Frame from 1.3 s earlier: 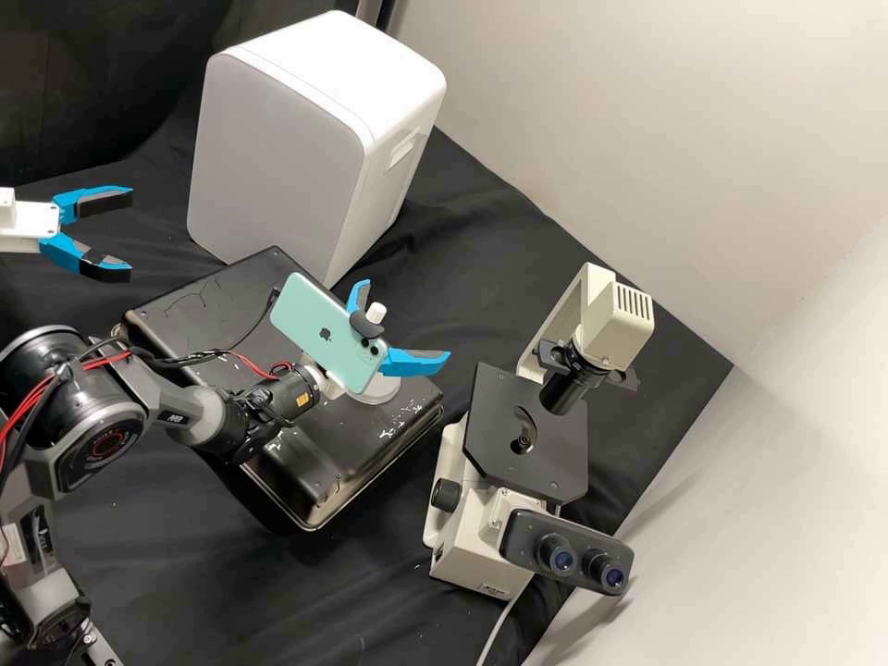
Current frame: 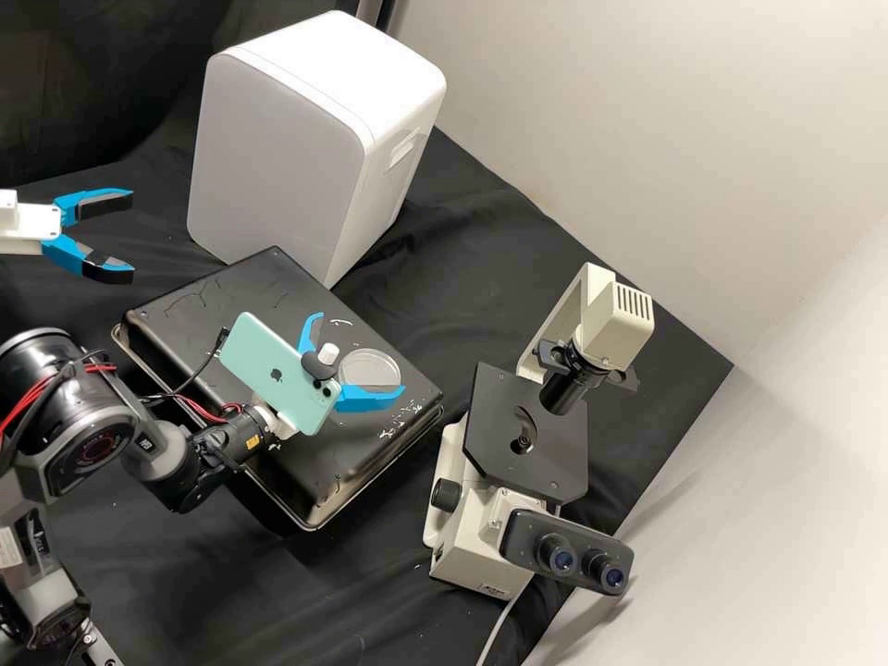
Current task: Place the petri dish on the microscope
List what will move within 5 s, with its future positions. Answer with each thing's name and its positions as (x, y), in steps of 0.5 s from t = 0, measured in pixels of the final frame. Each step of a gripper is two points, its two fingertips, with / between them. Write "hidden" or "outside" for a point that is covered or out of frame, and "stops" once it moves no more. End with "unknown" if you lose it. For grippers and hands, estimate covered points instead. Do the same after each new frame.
clear petri dish: (370, 376) (370, 376) (370, 376) (370, 376) (370, 376) (370, 376) (370, 376) (370, 376) (373, 376) (381, 375) (390, 374)
right gripper: (322, 314)/(405, 388) (323, 331)/(402, 406) (339, 340)/(414, 417) (345, 331)/(420, 407) (343, 328)/(419, 402) (343, 327)/(419, 401) (346, 330)/(419, 400) (354, 332)/(416, 393) (360, 335)/(415, 389) (369, 333)/(423, 390) (379, 330)/(433, 392)

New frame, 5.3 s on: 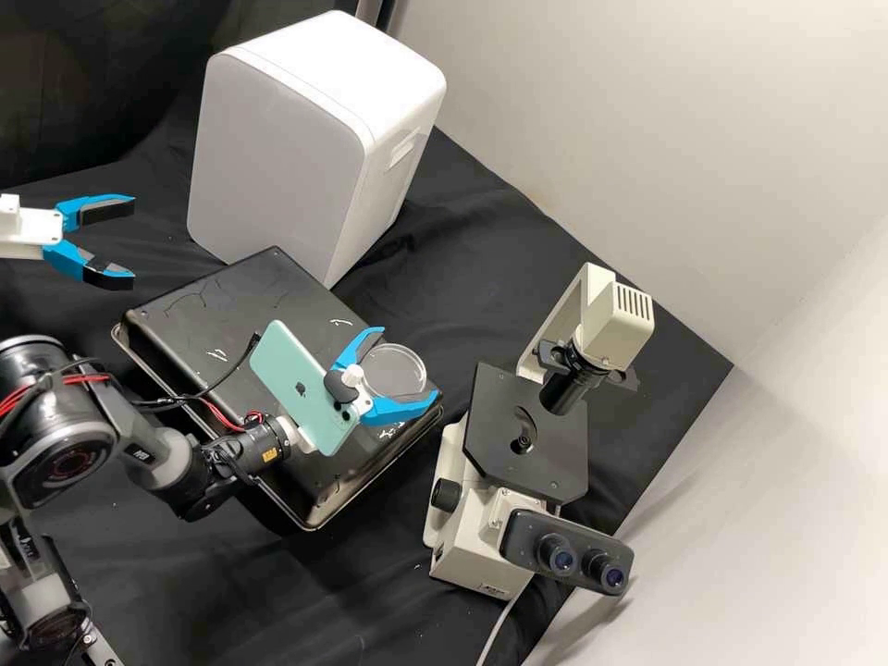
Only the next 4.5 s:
clear petri dish: (394, 373) (403, 376) (444, 390) (473, 416) (483, 420) (491, 411) (494, 411) (497, 410) stops
right gripper: (384, 329)/(438, 393) (394, 330)/(446, 395) (439, 345)/(487, 413) (470, 371)/(515, 442) (481, 374)/(525, 444) (488, 365)/(532, 431) (492, 365)/(537, 429) (496, 364)/(540, 428) (492, 361)/(542, 426) (485, 356)/(542, 425)

